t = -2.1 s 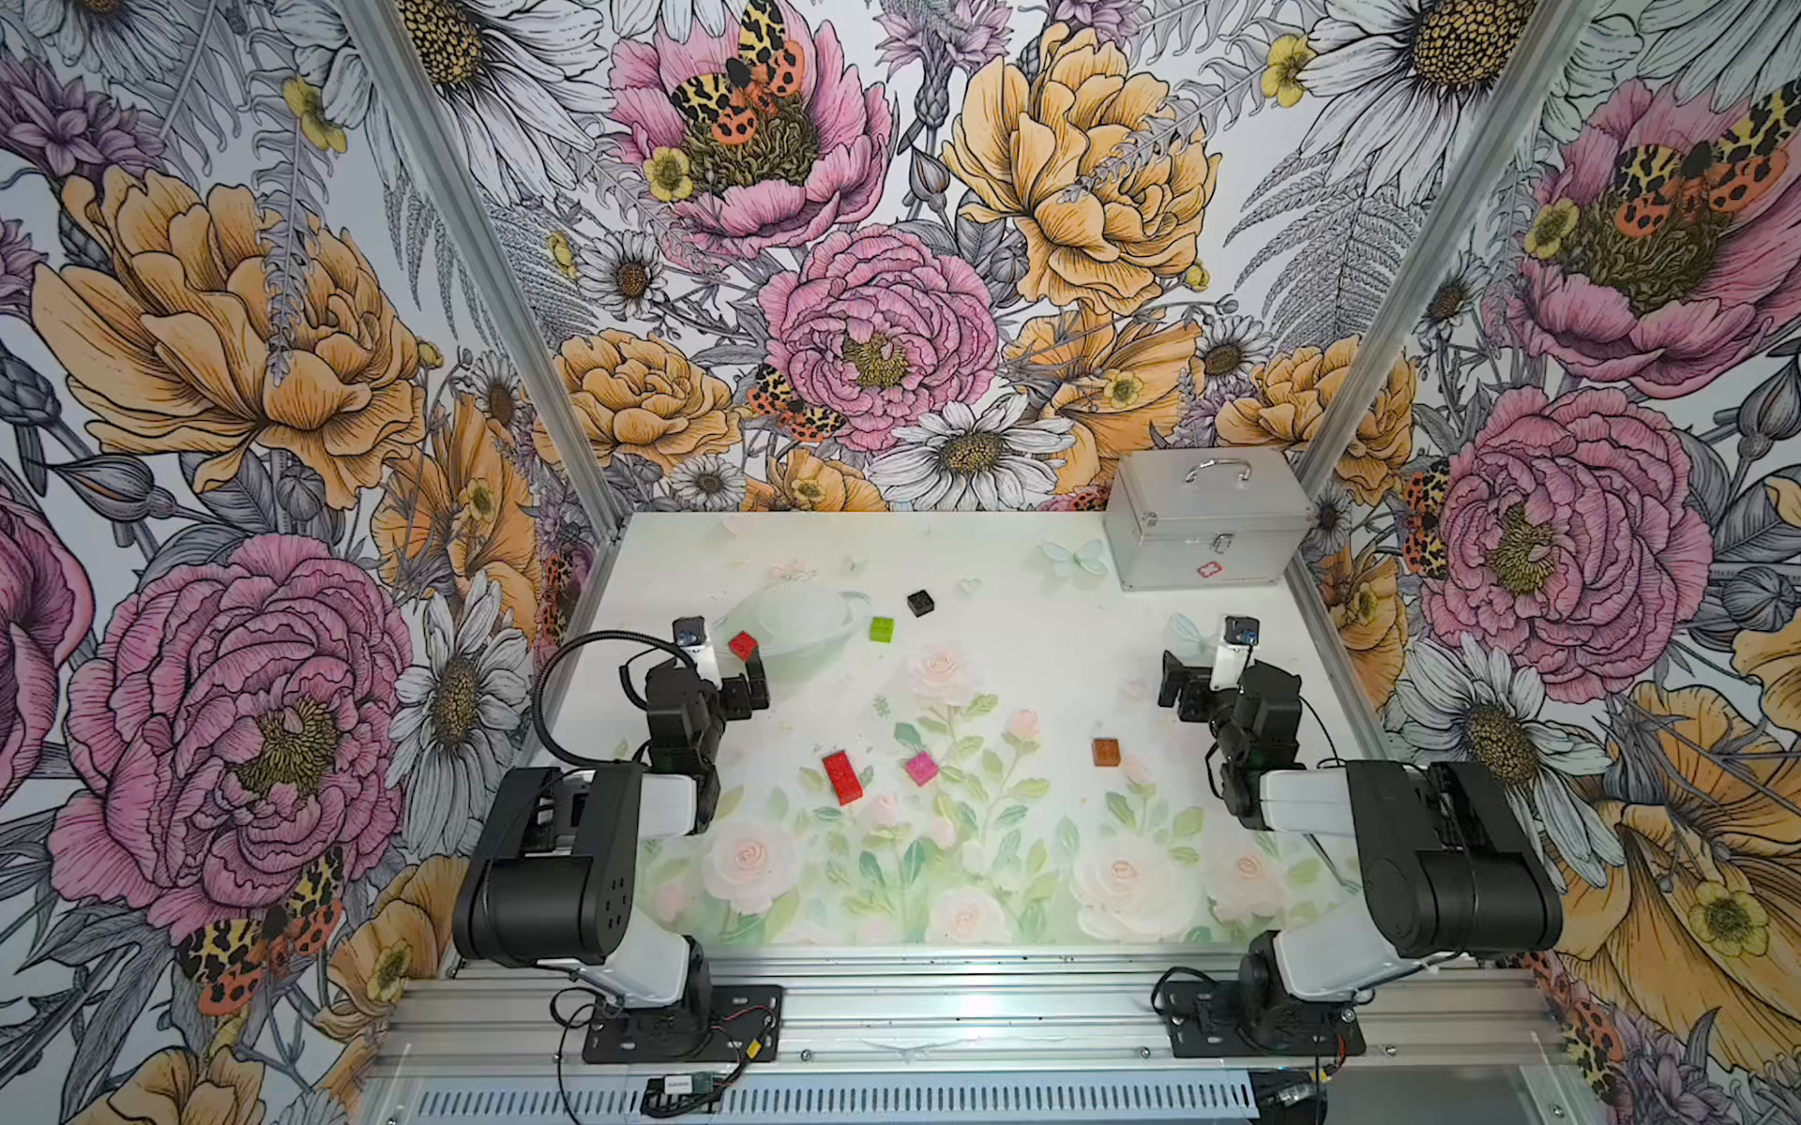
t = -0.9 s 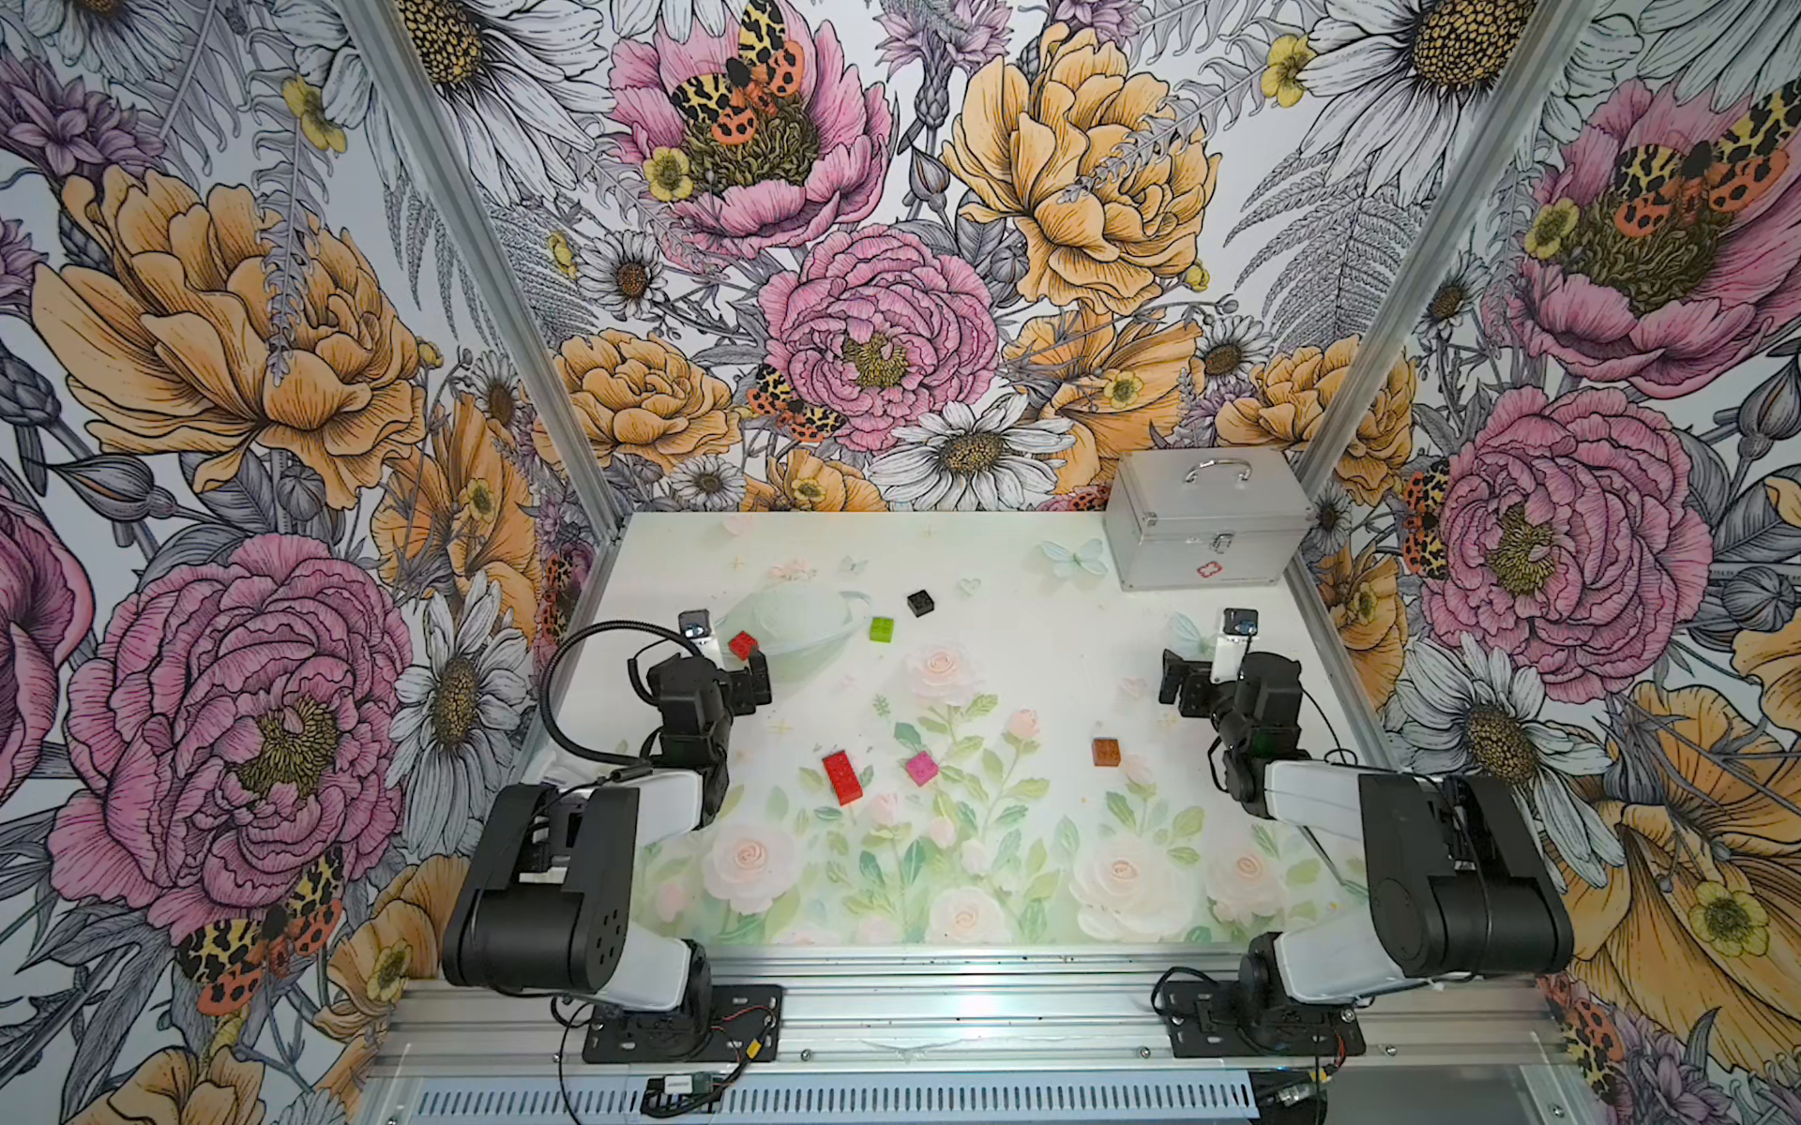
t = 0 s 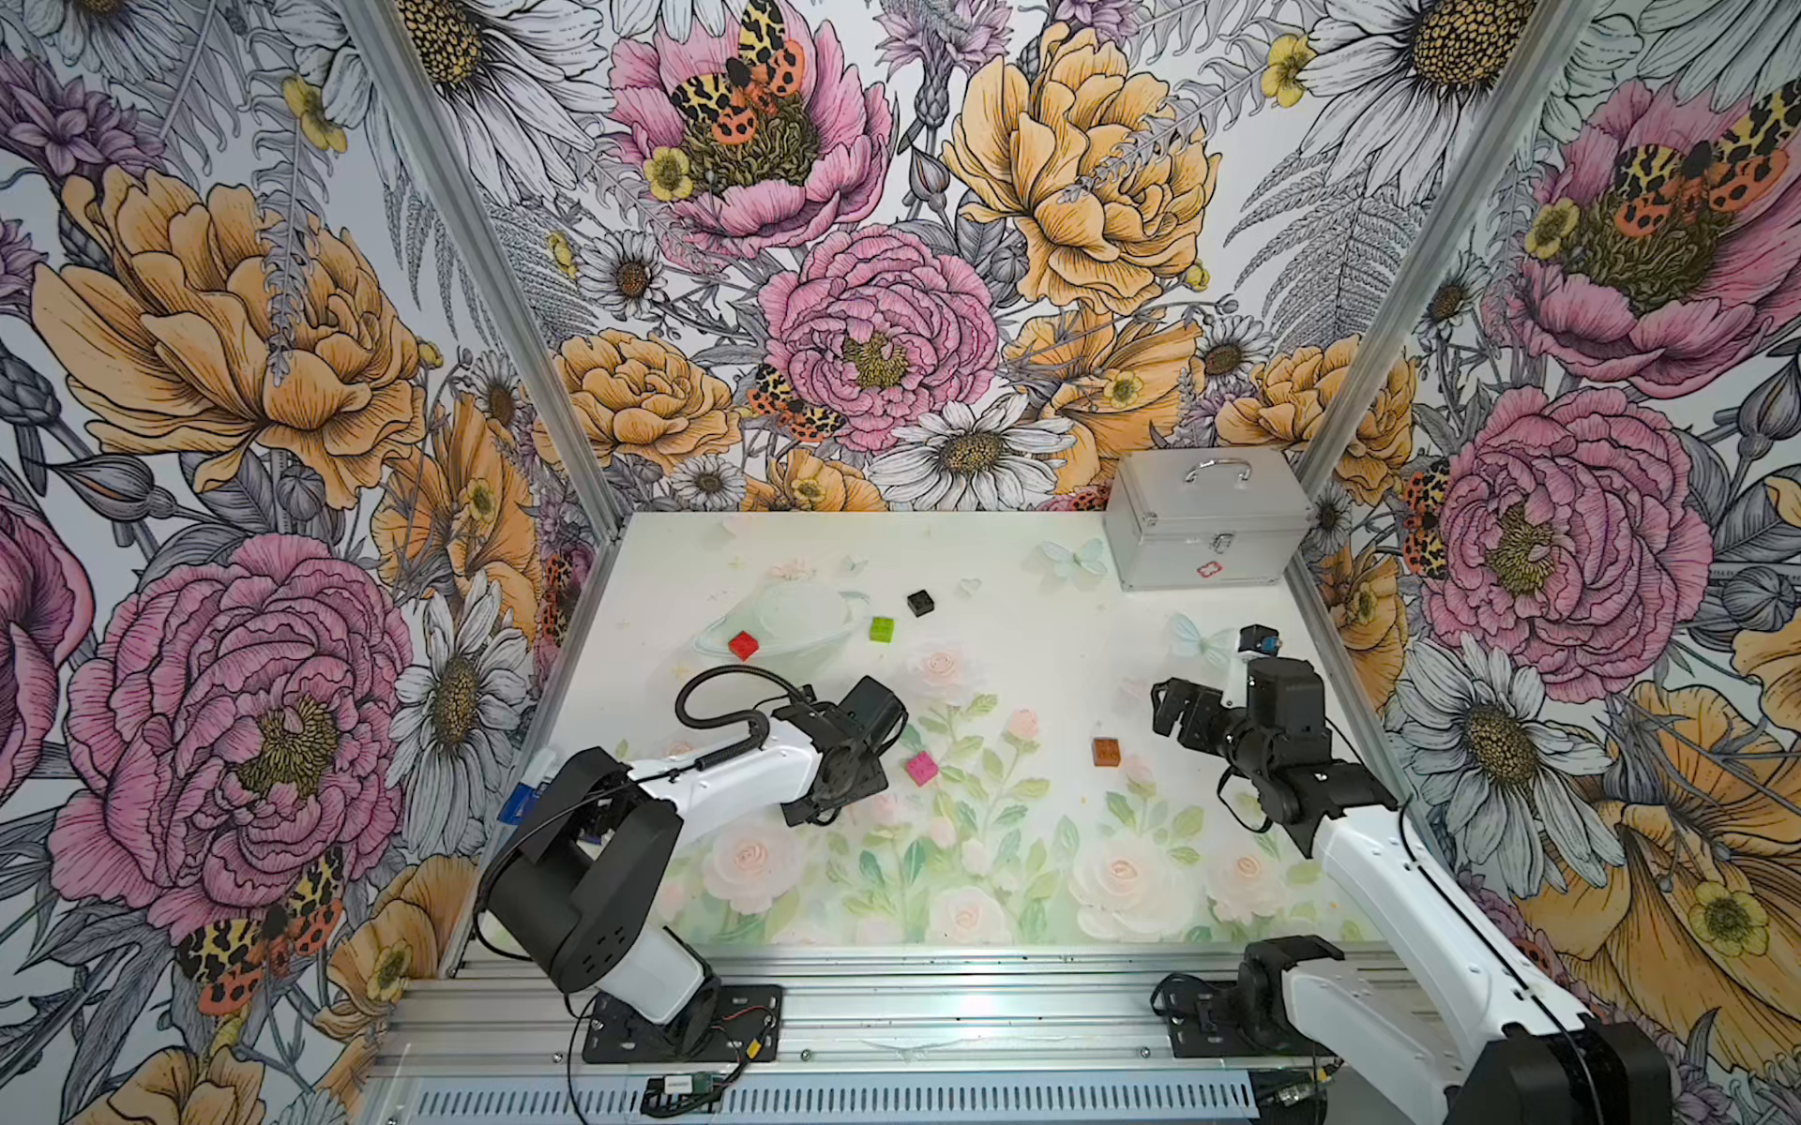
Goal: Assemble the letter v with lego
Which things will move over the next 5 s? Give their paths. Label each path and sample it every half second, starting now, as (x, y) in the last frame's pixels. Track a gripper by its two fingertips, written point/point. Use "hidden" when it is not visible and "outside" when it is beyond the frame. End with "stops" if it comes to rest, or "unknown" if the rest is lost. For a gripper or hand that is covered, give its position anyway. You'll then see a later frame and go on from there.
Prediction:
robot's left gripper: (802, 799)/(860, 777) (841, 780)/(866, 773) (900, 704)/(921, 713) (919, 698)/(944, 729) (824, 673)/(892, 684) (751, 742)/(815, 714) (736, 736)/(798, 706) stops
robot's right gripper: (1155, 690)/(1224, 708) (1142, 702)/(1209, 716) (1097, 739)/(1157, 746) (1072, 769)/(1131, 773) (991, 786)/(1051, 768) (902, 771)/(951, 747) (899, 768)/(935, 751) (927, 739)/(950, 735) (911, 721)/(976, 701) (913, 702)/(970, 675) (914, 710)/(958, 687)

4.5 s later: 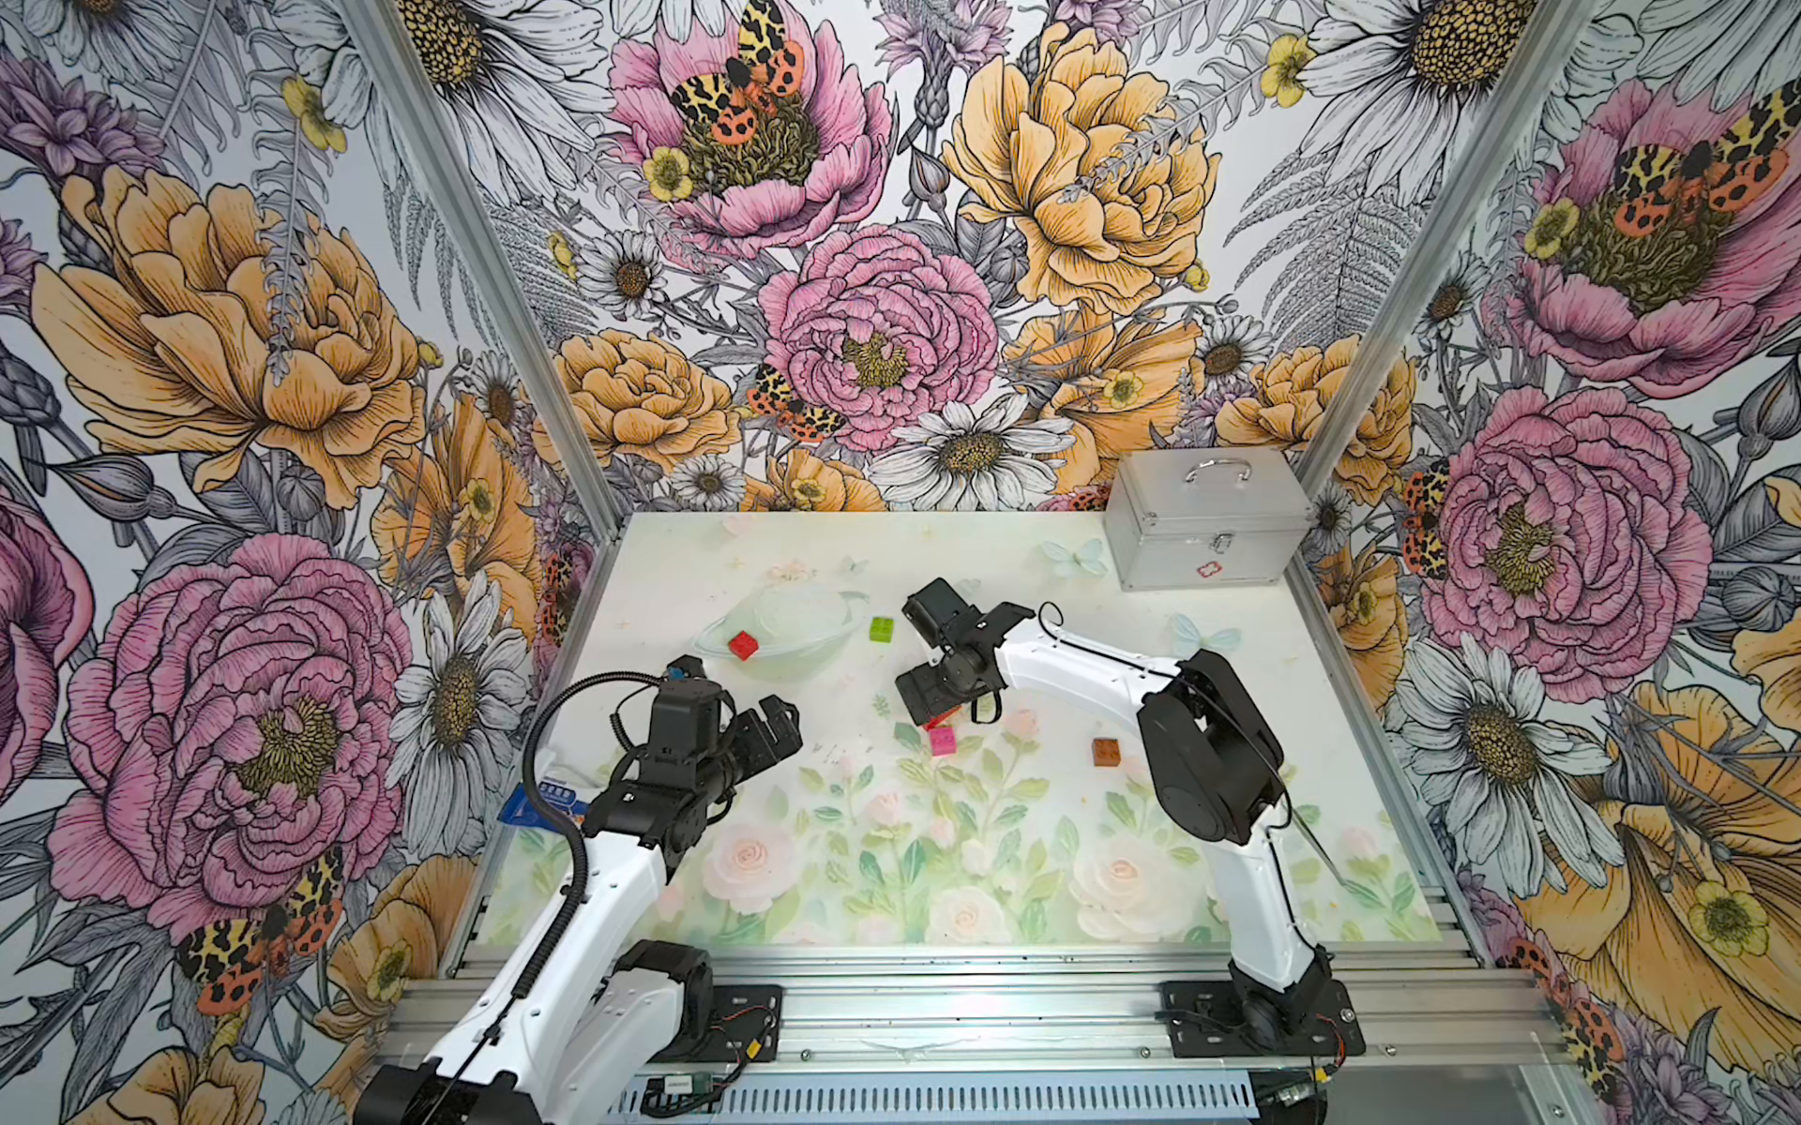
robot's right gripper: (913, 705)/(970, 677) (915, 711)/(958, 688) (919, 708)/(959, 693) (904, 718)/(950, 707) (919, 735)/(964, 725) stops

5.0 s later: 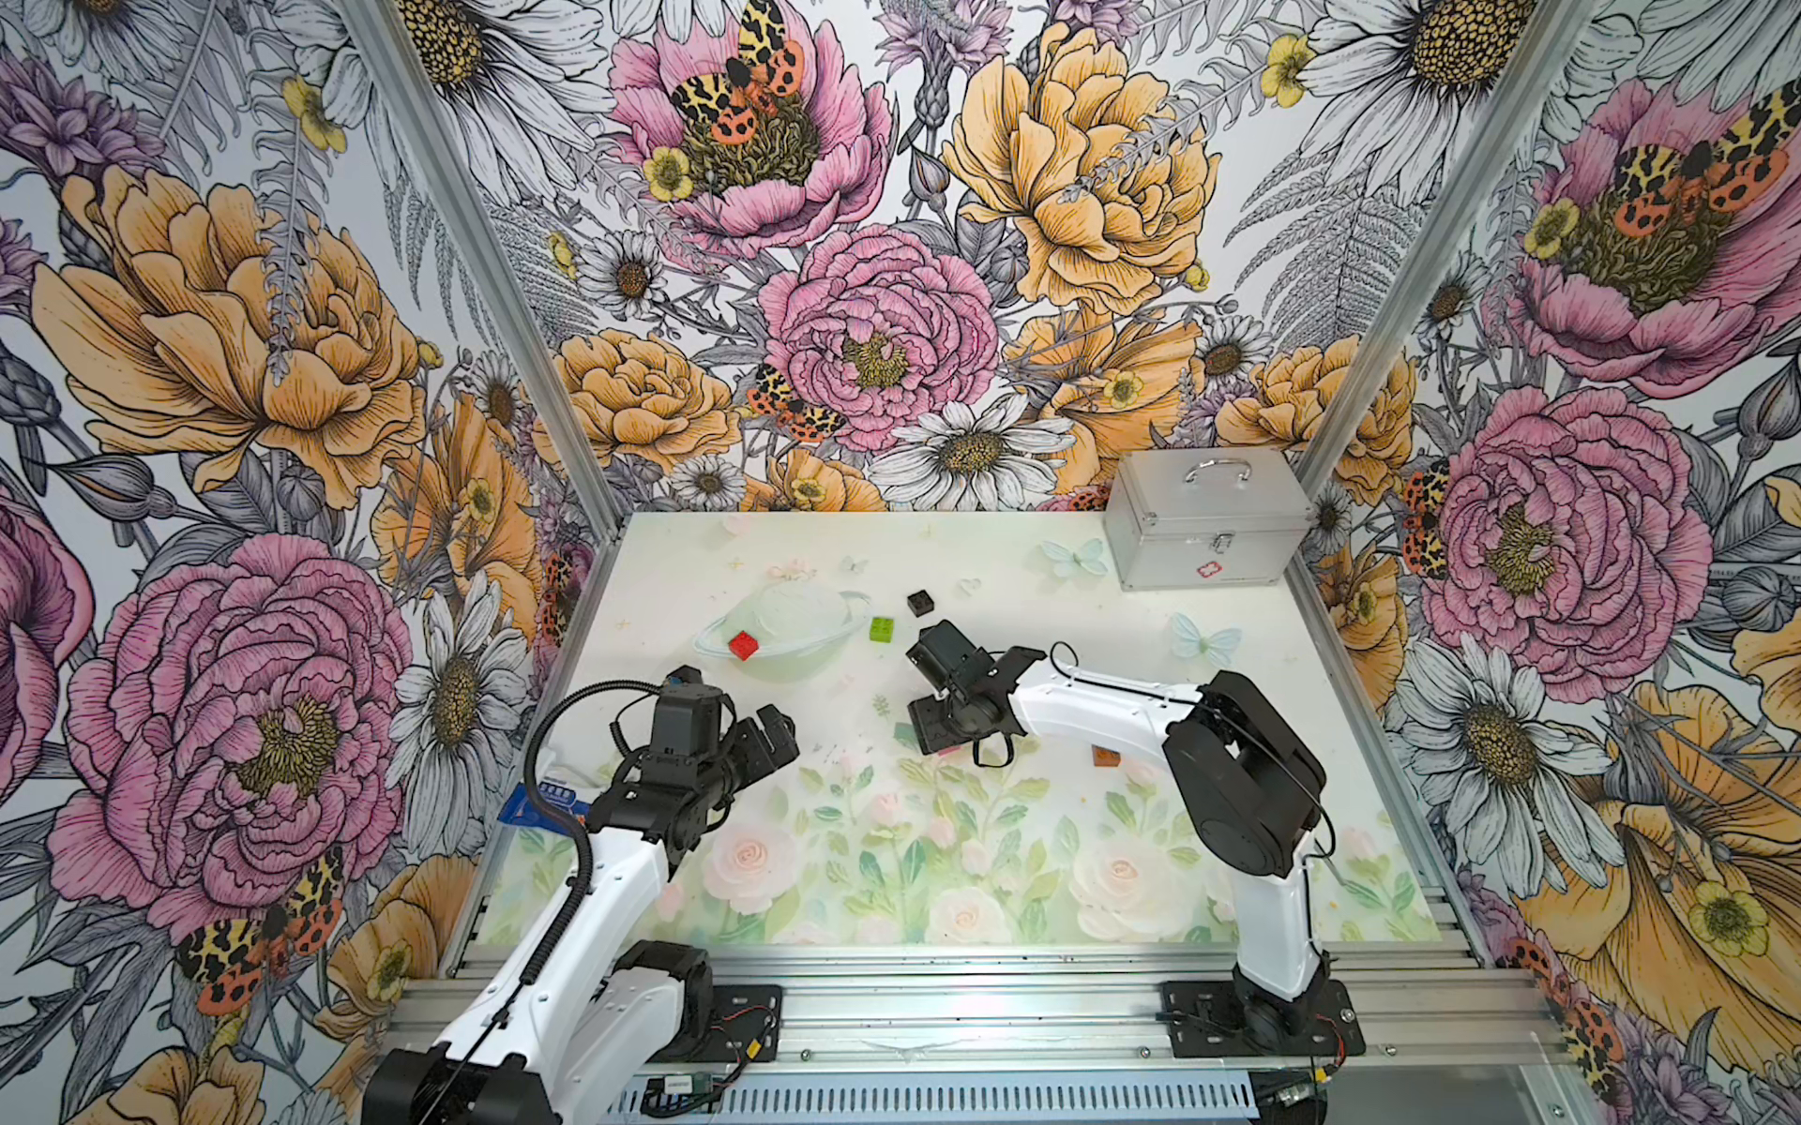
robot's left gripper: (729, 759)/(790, 725) (729, 759)/(790, 724) (728, 760)/(789, 725) (731, 760)/(791, 725) (809, 757)/(859, 725) (921, 751)/(956, 729) (940, 749)/(961, 735) stops
robot's right gripper: (920, 734)/(962, 720) (934, 743)/(977, 727) (934, 740)/(978, 729) (927, 736)/(983, 730) (954, 722)/(1021, 719) (1101, 741)/(1157, 757) (1090, 749)/(1136, 762) (1088, 753)/(1124, 763) (1085, 751)/(1107, 756) (997, 708)/(1019, 711) (991, 726)/(1013, 728)

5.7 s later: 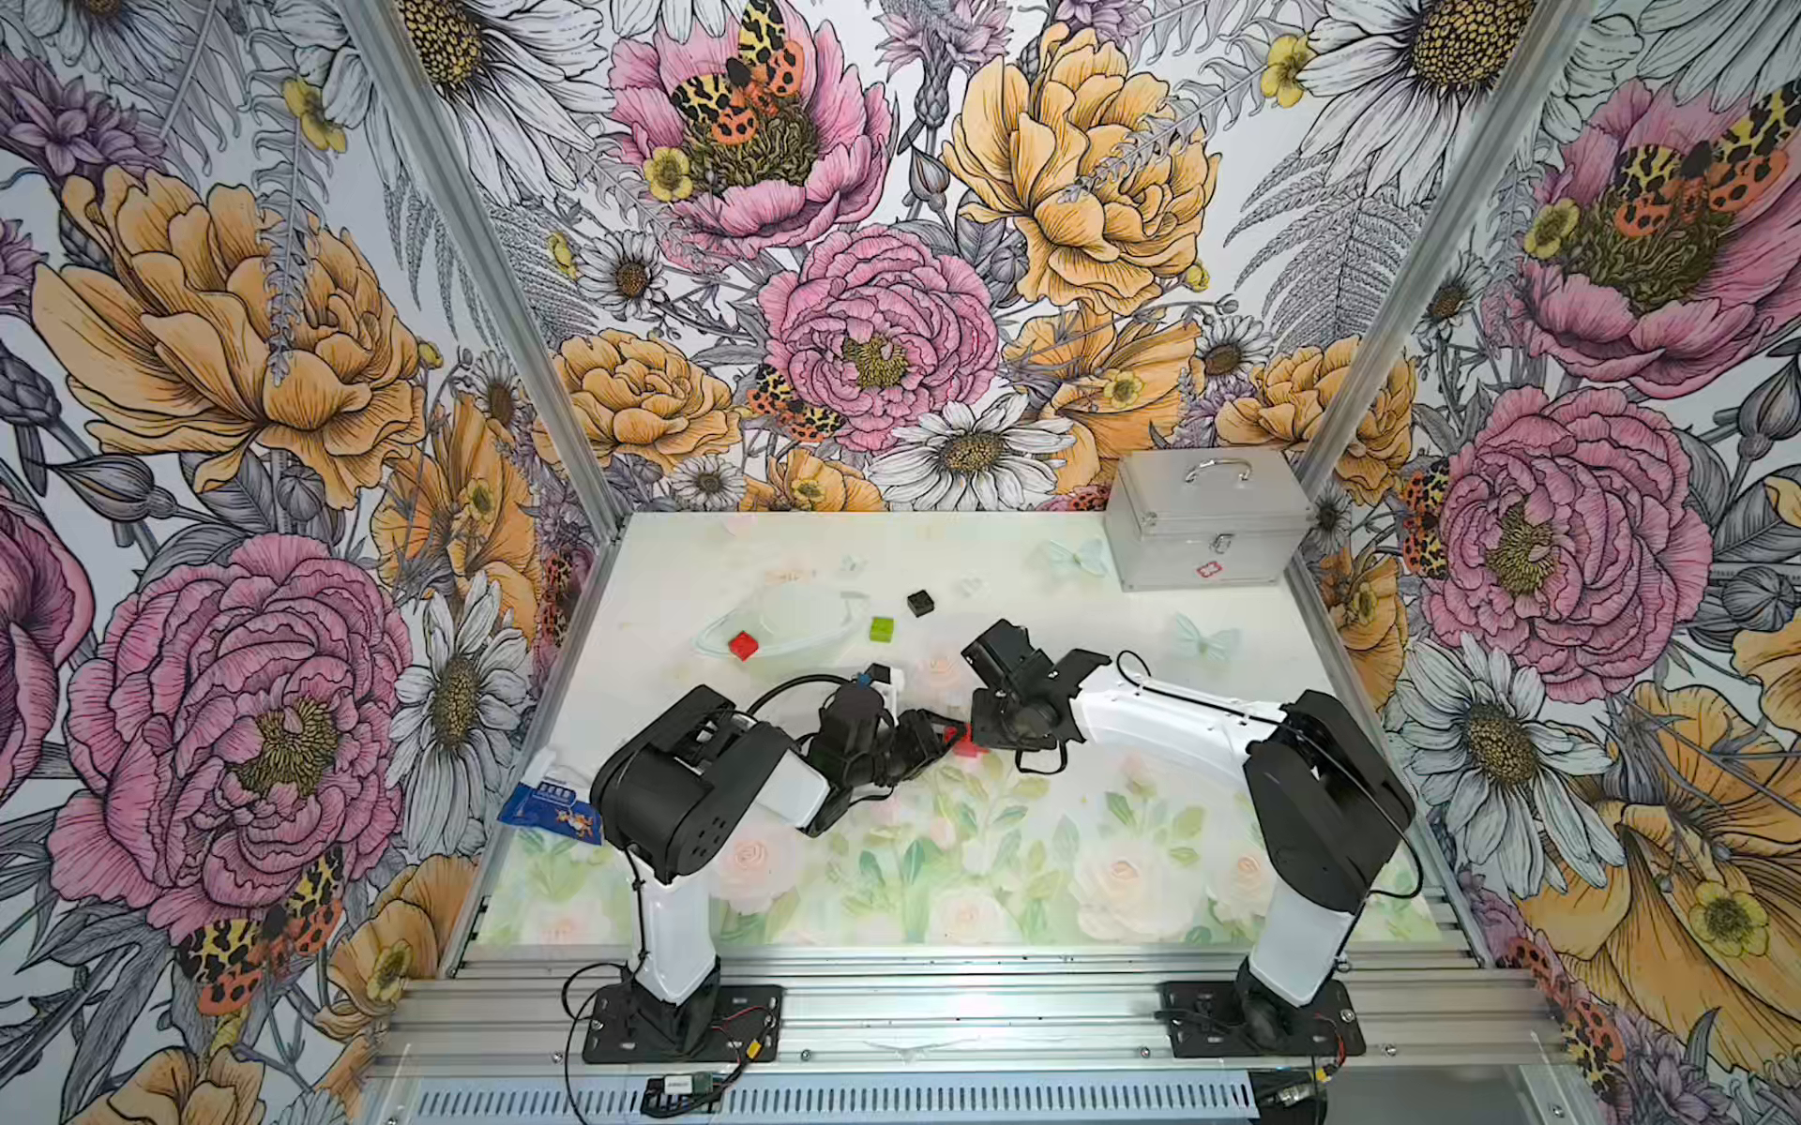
robot's right gripper: (981, 729)/(1004, 731) (981, 730)/(1004, 731) (980, 738)/(1003, 740) (975, 737)/(997, 739) (975, 738)/(998, 740) (972, 738)/(995, 738) (972, 737)/(995, 737) (974, 706)/(997, 707) (1036, 757)/(1059, 758) stops

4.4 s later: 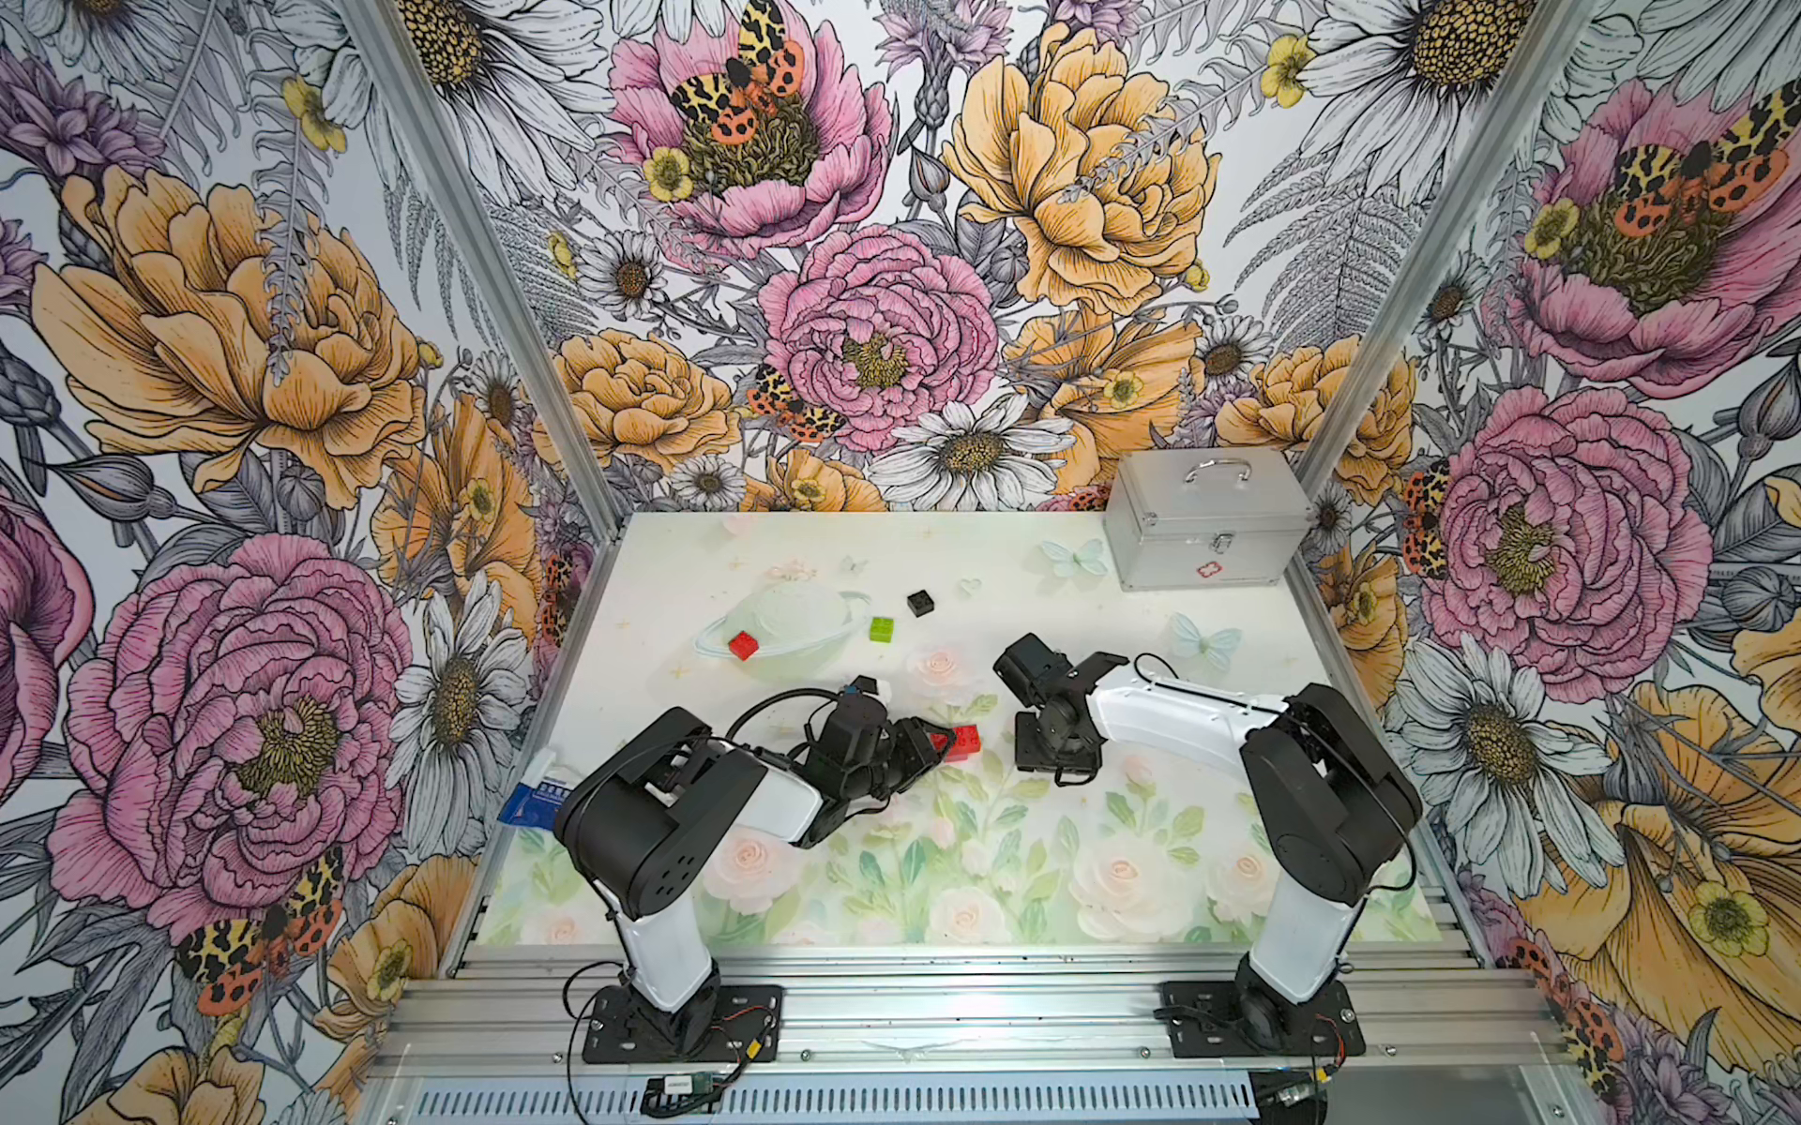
robot's right gripper: (1030, 758)/(1065, 760) (1036, 756)/(1060, 757) (1003, 731)/(1027, 731) (973, 731)/(996, 729) (969, 733)/(992, 731) (967, 734)/(990, 730) (966, 734)/(989, 730) (964, 734)/(988, 731) (957, 740)/(999, 735) (986, 723)/(1029, 742) (972, 723)/(987, 751)

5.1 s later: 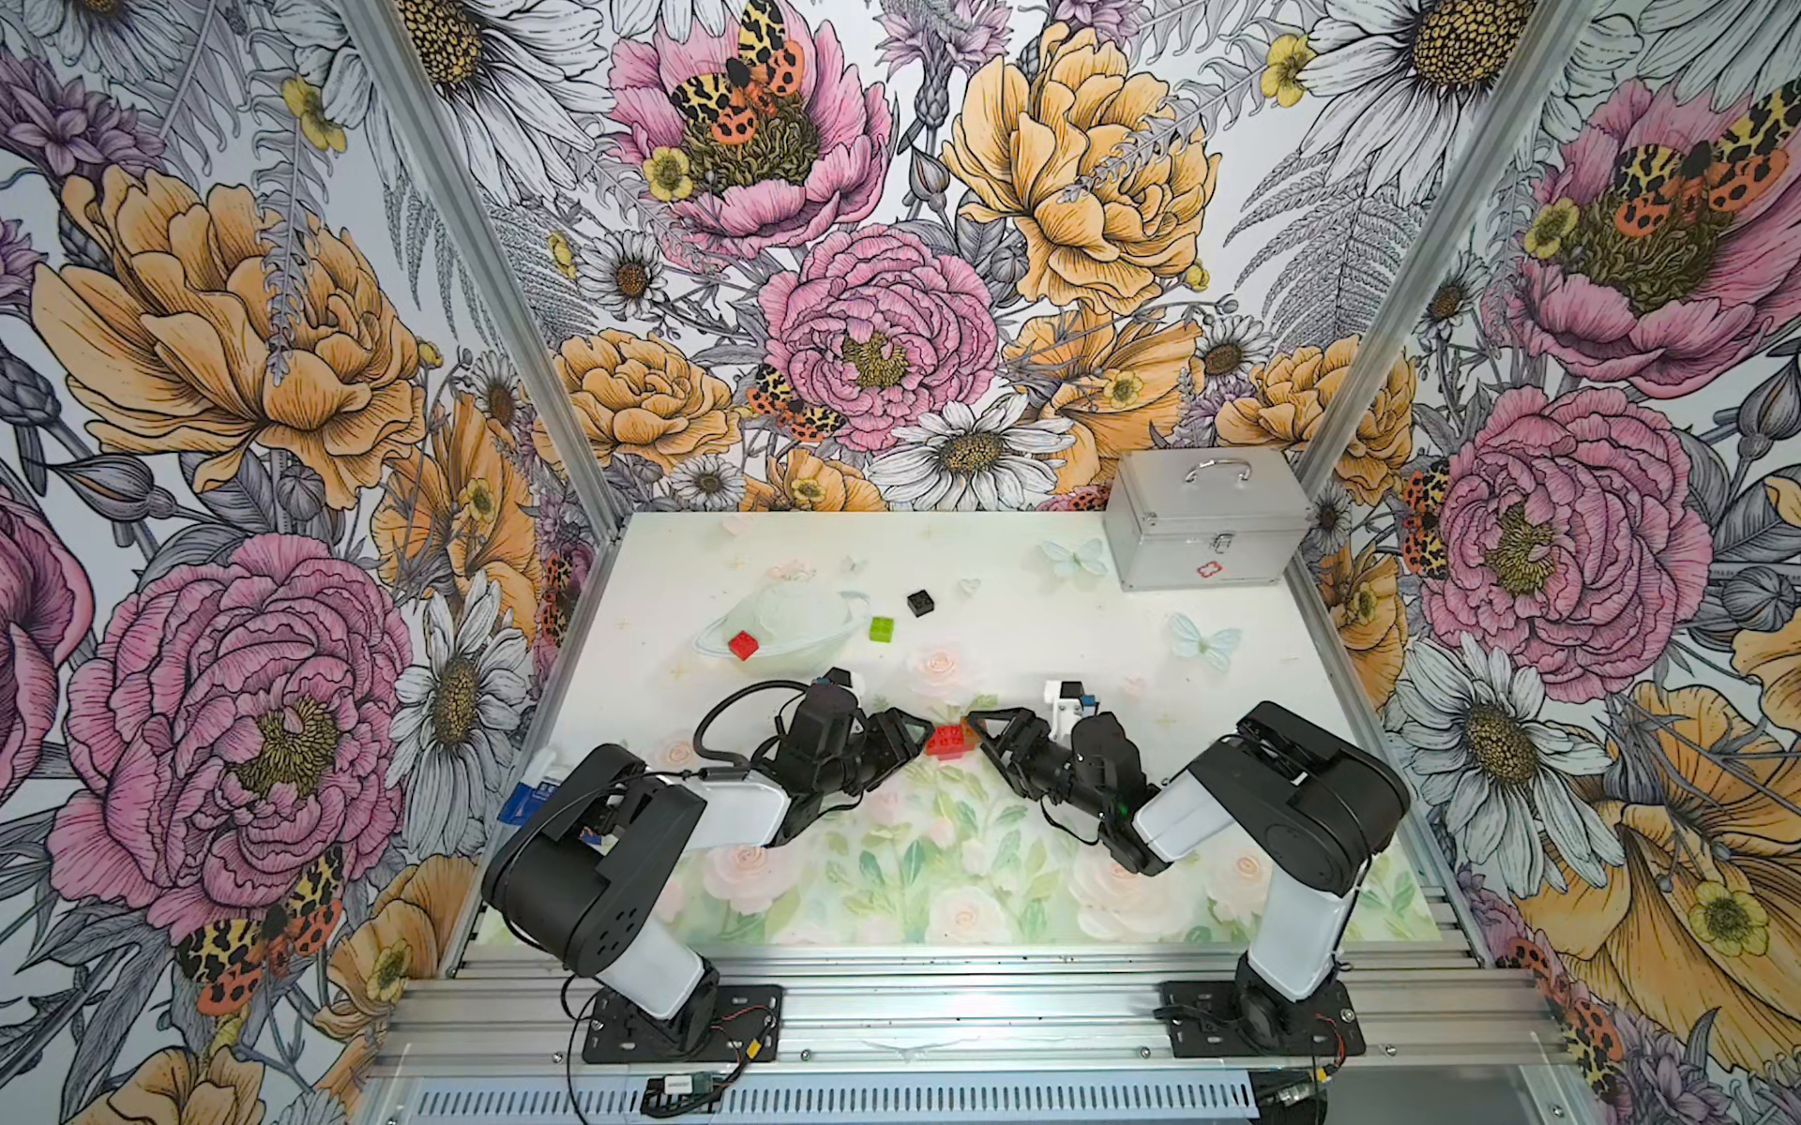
robot's left gripper: (906, 749)/(932, 728) (914, 754)/(939, 736) (923, 749)/(944, 734) (925, 747)/(945, 733) (927, 743)/(947, 729) (924, 744)/(946, 727) (795, 681)/(833, 645) (705, 655)/(749, 632) (723, 654)/(764, 629) (713, 646)/(751, 614) (716, 635)/(741, 611)

